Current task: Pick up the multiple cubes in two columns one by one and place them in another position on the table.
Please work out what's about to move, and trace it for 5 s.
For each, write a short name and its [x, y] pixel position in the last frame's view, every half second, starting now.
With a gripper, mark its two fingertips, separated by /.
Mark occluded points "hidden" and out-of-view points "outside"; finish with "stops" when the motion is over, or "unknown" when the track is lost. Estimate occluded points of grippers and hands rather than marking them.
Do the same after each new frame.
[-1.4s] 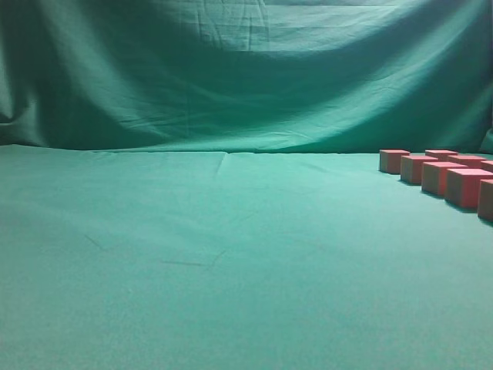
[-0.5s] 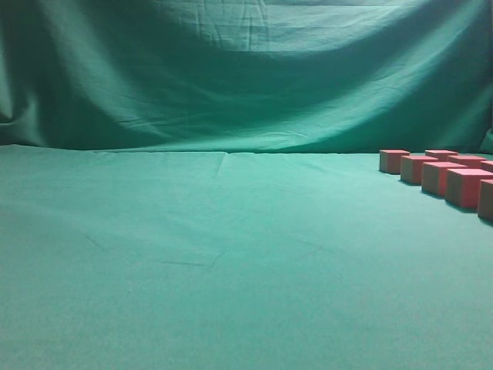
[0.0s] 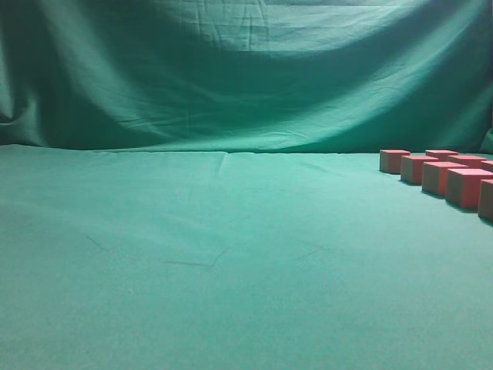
pink cube: [488, 200] [488, 200] [488, 200] [488, 200] [488, 200] [488, 200] [488, 200] [488, 200] hidden [355, 74] [321, 124]
black robot gripper: outside outside outside outside outside [472, 147]/[491, 146] [462, 174]/[491, 171] [464, 207]/[491, 202] [485, 183]/[491, 179] [359, 106]/[390, 98] [303, 138]/[332, 132]

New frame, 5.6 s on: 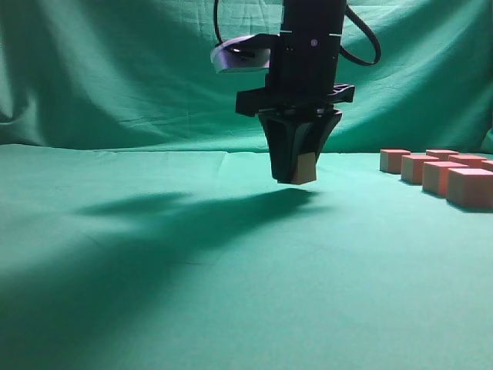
pink cube: [298, 167] [303, 176] stops

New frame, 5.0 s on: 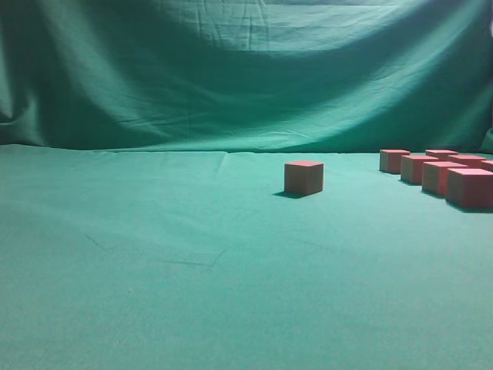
pink cube: hidden [384, 8] [241, 95] [236, 156] [244, 155] [251, 155] [253, 173] [252, 173] [252, 173] [254, 173] [259, 173]
black robot gripper: outside [367, 6]/[396, 3] [226, 98]/[251, 89] [225, 161]/[244, 153] [233, 160]/[251, 152] [242, 159]/[257, 151] [243, 177]/[259, 168] [243, 177]/[259, 169] [243, 177]/[259, 169] [247, 179]/[261, 171] [253, 183]/[265, 173]

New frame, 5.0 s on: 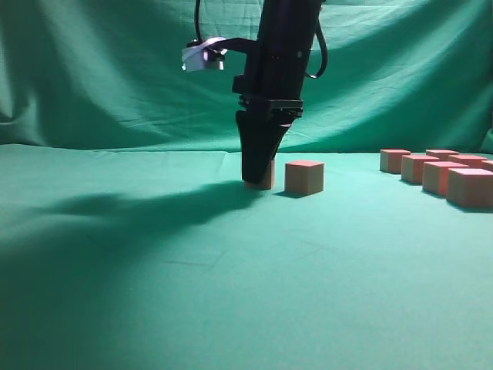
pink cube: [470, 189] [470, 189] [470, 189] [470, 189] [470, 189] [470, 189] [472, 189] [429, 170] [304, 119] [196, 79] [203, 123]
black robot gripper: [253, 183]/[265, 173] [232, 149]/[261, 135] outside outside [481, 99]/[491, 97] [439, 168]/[491, 166] [445, 189]/[491, 184] [404, 183]/[447, 177] [280, 132]/[321, 127] [172, 92]/[210, 87] [182, 136]/[218, 134]

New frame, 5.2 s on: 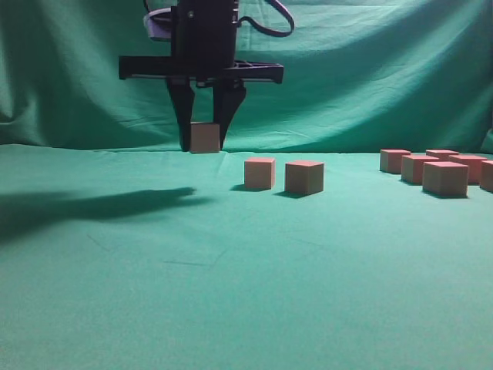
pink cube: [205, 137] [208, 155] [210, 169] [208, 173] stops
black robot gripper: [186, 150]/[220, 149] [190, 168]/[224, 165] [191, 181]/[226, 176] [185, 180]/[226, 175] [169, 178]/[228, 170] [160, 150]/[222, 142] outside outside outside [491, 189]/[491, 187] [482, 158]/[491, 155]

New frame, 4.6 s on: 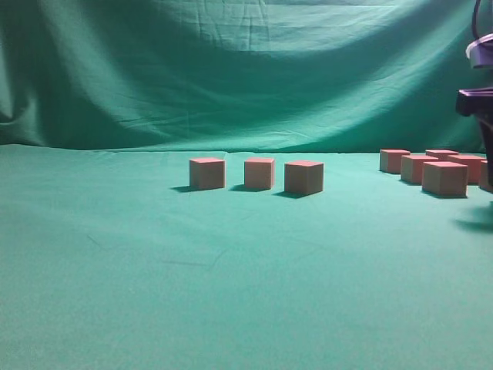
pink cube: hidden hidden [436, 91] [243, 78] [176, 133] [175, 146] [174, 159] [174, 171] [171, 177] stops
black robot gripper: [491, 189]/[491, 187] [479, 146]/[491, 143] [414, 106]/[444, 102] [215, 94]/[263, 90] [153, 147]/[196, 147] [153, 160]/[195, 160] [154, 173]/[194, 173] [153, 184]/[194, 184] [145, 188]/[198, 189] [137, 186]/[208, 184] [132, 138]/[216, 134]

